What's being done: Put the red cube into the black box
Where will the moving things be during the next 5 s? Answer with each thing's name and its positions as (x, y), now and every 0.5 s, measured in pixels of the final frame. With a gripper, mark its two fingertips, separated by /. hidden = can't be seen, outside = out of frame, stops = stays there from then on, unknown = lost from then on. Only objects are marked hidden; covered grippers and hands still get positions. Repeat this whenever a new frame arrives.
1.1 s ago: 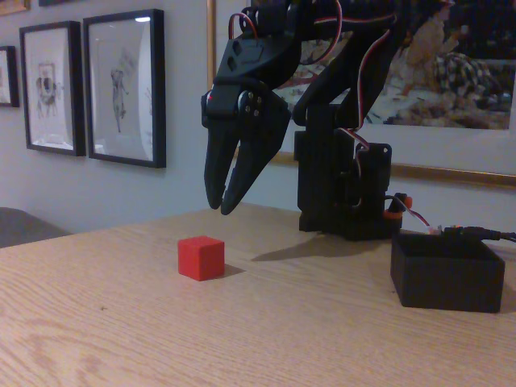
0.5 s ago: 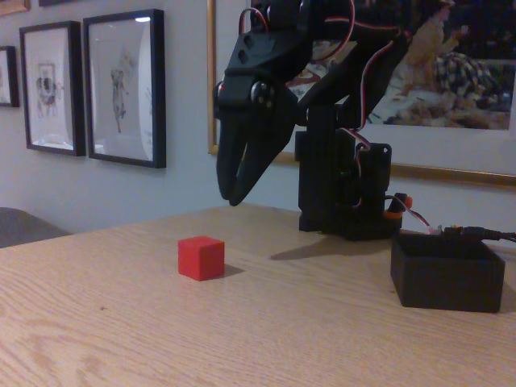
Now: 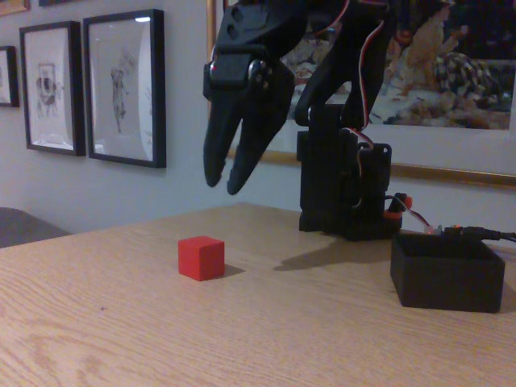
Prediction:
red cube: (201, 258) (201, 258) (201, 258) (202, 258) (209, 256) (315, 208) (410, 191) (453, 237) (452, 277) stops
black robot gripper: (212, 186)/(232, 193) (199, 217)/(228, 219) (186, 247)/(224, 245) (181, 266)/(219, 257) (191, 273)/(219, 261) (312, 223)/(315, 217) (419, 209)/(399, 205) (464, 244)/(431, 236) (451, 238)/(418, 235) (265, 171)/(278, 183) (237, 190)/(248, 199)

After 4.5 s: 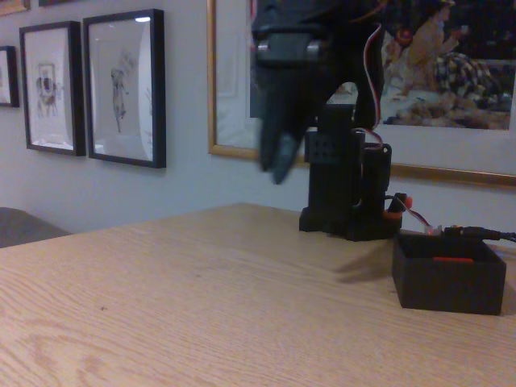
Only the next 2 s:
black robot gripper: (265, 171)/(278, 183) (237, 190)/(248, 199) (214, 205)/(224, 212) (217, 205)/(225, 212) (219, 206)/(226, 213)

